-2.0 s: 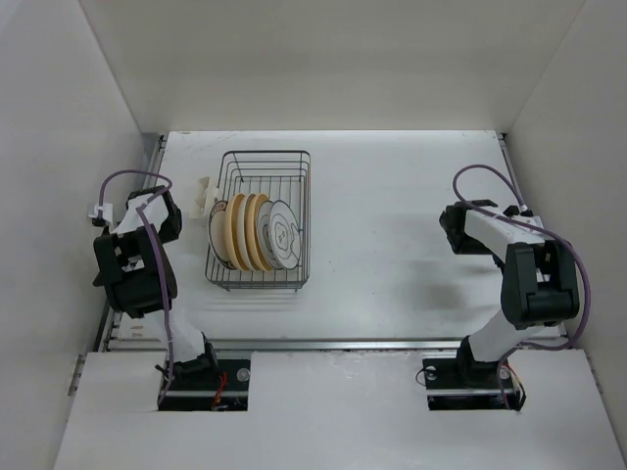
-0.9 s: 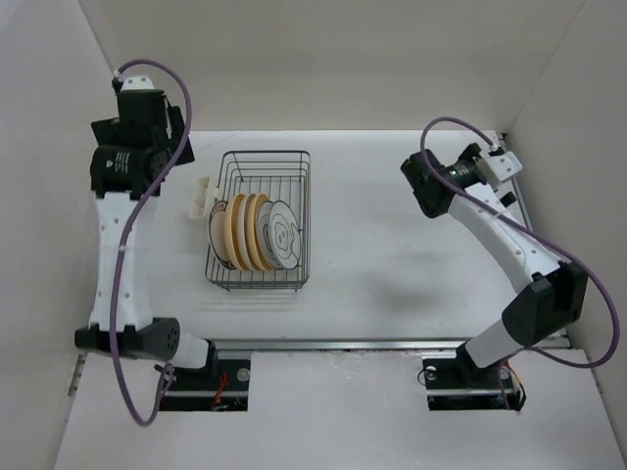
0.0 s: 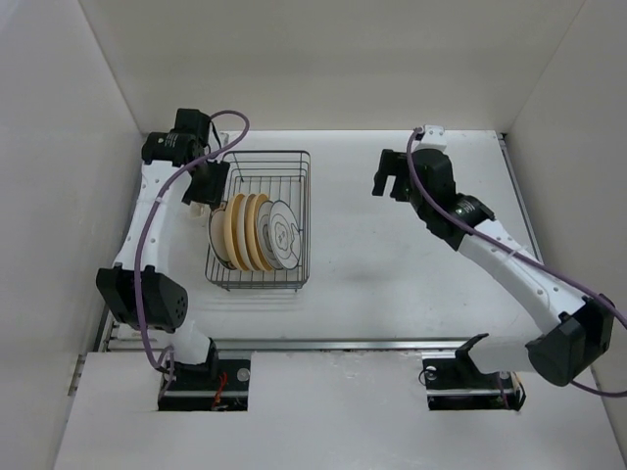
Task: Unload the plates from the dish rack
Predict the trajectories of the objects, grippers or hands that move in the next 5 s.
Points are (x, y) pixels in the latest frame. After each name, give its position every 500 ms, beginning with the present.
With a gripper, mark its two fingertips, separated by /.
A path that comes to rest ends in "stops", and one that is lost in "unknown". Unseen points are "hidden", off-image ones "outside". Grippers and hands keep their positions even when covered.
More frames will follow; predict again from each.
green-rimmed plate: (222, 235) (222, 235) (217, 215) (196, 152) (234, 147) (276, 165) (317, 183) (372, 189) (379, 218) stops
robot's left gripper: (192, 202)/(213, 207) (208, 218)/(213, 219) (203, 203)/(205, 203) (172, 138)/(175, 138) (261, 138)/(263, 138) (279, 167)/(281, 166) (251, 176)/(280, 173) (198, 183)/(233, 187) (201, 200)/(229, 205) (202, 189)/(236, 195) (214, 203)/(236, 208)
robot's right gripper: (377, 175)/(412, 178) (383, 184)/(418, 186) (384, 187)/(419, 189) (361, 181)/(393, 180) (327, 170)/(352, 172) (328, 178)/(338, 182) (344, 182)/(344, 182) (399, 198)/(399, 198) (403, 225)/(403, 225) (398, 223)/(413, 238) (405, 221)/(422, 237)

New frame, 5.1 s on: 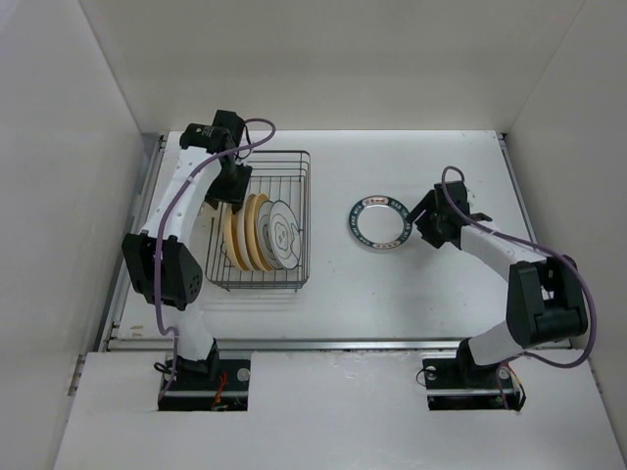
yellow plate: (236, 232) (231, 216) (227, 159) (284, 141) (315, 178) (366, 163) (427, 181) (464, 215) stops
cream plate: (249, 232) (249, 232) (249, 232) (249, 232) (249, 232) (249, 232) (249, 232) (248, 232) (244, 227) (245, 197) (261, 154)
robot's left gripper: (220, 208)/(234, 211) (218, 195)/(224, 197) (202, 131)/(207, 132) (259, 132)/(264, 133) (290, 163)/(294, 164) (253, 156)/(290, 162) (217, 186)/(254, 198) (228, 196)/(246, 203) (237, 201)/(240, 203) (227, 164)/(230, 166) (224, 113)/(228, 114)
robot's right gripper: (407, 220)/(423, 235) (410, 212)/(428, 226) (379, 196)/(402, 204) (352, 169)/(370, 174) (342, 183)/(344, 184) (369, 180)/(369, 180) (469, 212)/(469, 212) (474, 240)/(475, 248) (472, 228)/(477, 253) (478, 196)/(487, 222) (399, 175)/(417, 186)

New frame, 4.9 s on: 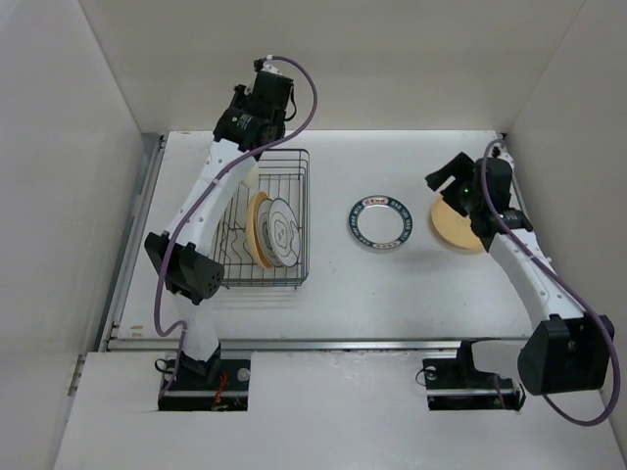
cream plate: (251, 155) (295, 153) (315, 171) (395, 161) (463, 191) (469, 216) stops
yellow plate: (260, 230) (260, 230) (260, 230) (260, 230) (260, 230) (260, 230) (260, 230) (260, 230) (255, 228) (263, 187) (271, 142)
robot's left gripper: (221, 123)/(225, 124) (260, 121)/(263, 122) (285, 154)/(288, 154) (247, 153)/(286, 159) (228, 184)/(265, 198) (229, 188)/(265, 203) (234, 190)/(269, 206) (243, 202)/(255, 207) (243, 201)/(246, 202) (232, 156)/(235, 158) (231, 112)/(235, 113)
robot's right gripper: (428, 177)/(446, 193) (356, 169)/(368, 174) (341, 184)/(341, 184) (392, 181)/(392, 181) (481, 223)/(482, 223) (478, 232)/(486, 255) (478, 231)/(487, 254) (482, 225)/(491, 248) (483, 222)/(493, 245) (484, 204)/(496, 226) (399, 174)/(419, 183)

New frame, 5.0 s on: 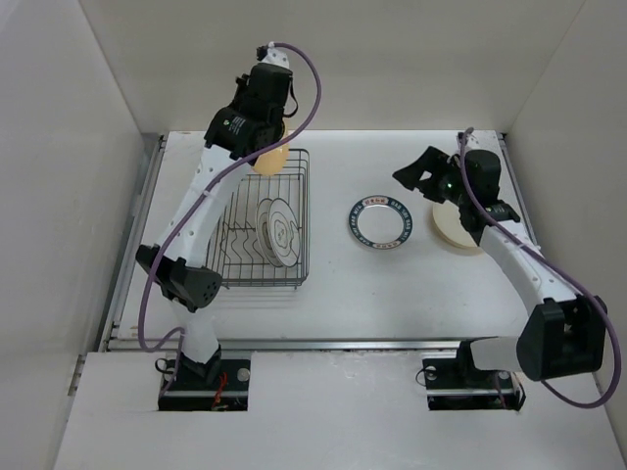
yellow plate: (271, 141) (295, 164) (318, 186) (378, 182) (465, 186) (468, 217) stops
white plate with thin dark rim: (271, 232) (271, 232) (271, 232) (271, 232) (271, 232) (271, 232) (271, 232) (270, 232) (264, 204) (283, 157) (354, 182)
robot's left gripper: (233, 112)/(236, 113) (281, 156)/(284, 157) (287, 166)/(290, 166) (262, 163)/(300, 172) (237, 185)/(273, 200) (234, 190)/(271, 206) (235, 205)/(264, 220) (257, 221)/(260, 222) (251, 187)/(253, 188) (264, 138)/(267, 139) (344, 183)/(347, 183)
robot's right gripper: (394, 174)/(414, 182) (351, 181)/(366, 186) (348, 188)/(348, 188) (397, 187)/(397, 187) (488, 222)/(488, 222) (480, 229)/(492, 253) (483, 218)/(495, 243) (483, 215)/(495, 240) (479, 216)/(493, 239) (474, 214)/(489, 237) (475, 213)/(490, 235)

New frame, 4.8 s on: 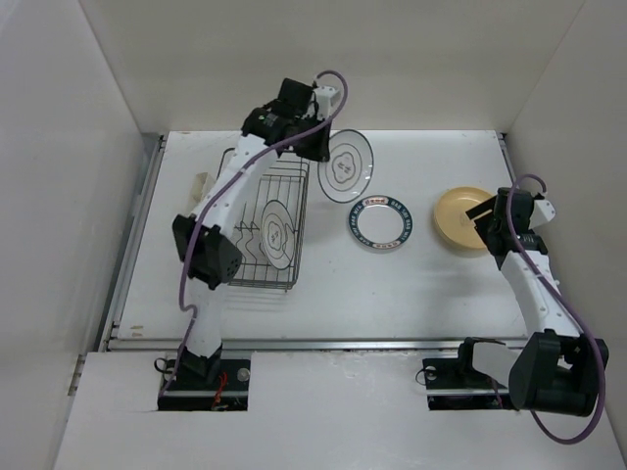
white plate with thin dark rim: (346, 166) (367, 208) (377, 220) (380, 220) (380, 220) (380, 220) (380, 220) hidden hidden hidden hidden
white plate with thin dark rim: (277, 235) (277, 235) (277, 235) (277, 235) (276, 236) (270, 191) (339, 181) (371, 202) (381, 220) stops
robot's left gripper: (327, 158)/(330, 158) (352, 195)/(361, 197) (332, 186)/(361, 203) (247, 172)/(282, 189) (258, 215)/(264, 217) (253, 177)/(256, 178) (319, 155)/(321, 156) (345, 200)/(363, 202) (298, 160)/(331, 174) (155, 209)/(197, 210) (180, 246)/(188, 245)

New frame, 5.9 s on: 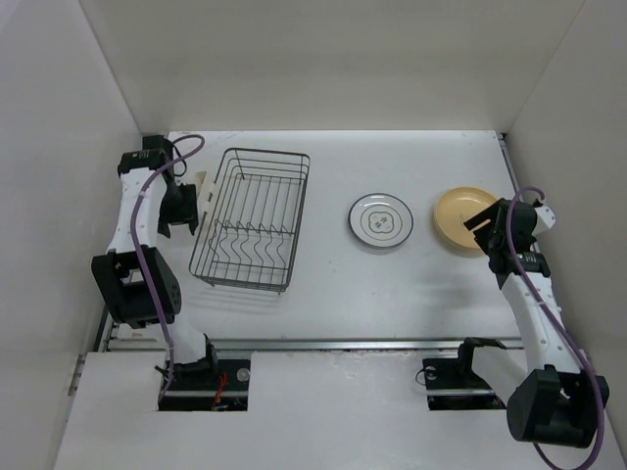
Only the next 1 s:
robot's left gripper: (171, 235)/(192, 233) (173, 252)/(192, 252) (182, 254)/(203, 255)
robot's right gripper: (473, 220)/(490, 241) (477, 221)/(495, 243) (530, 226)/(543, 259)

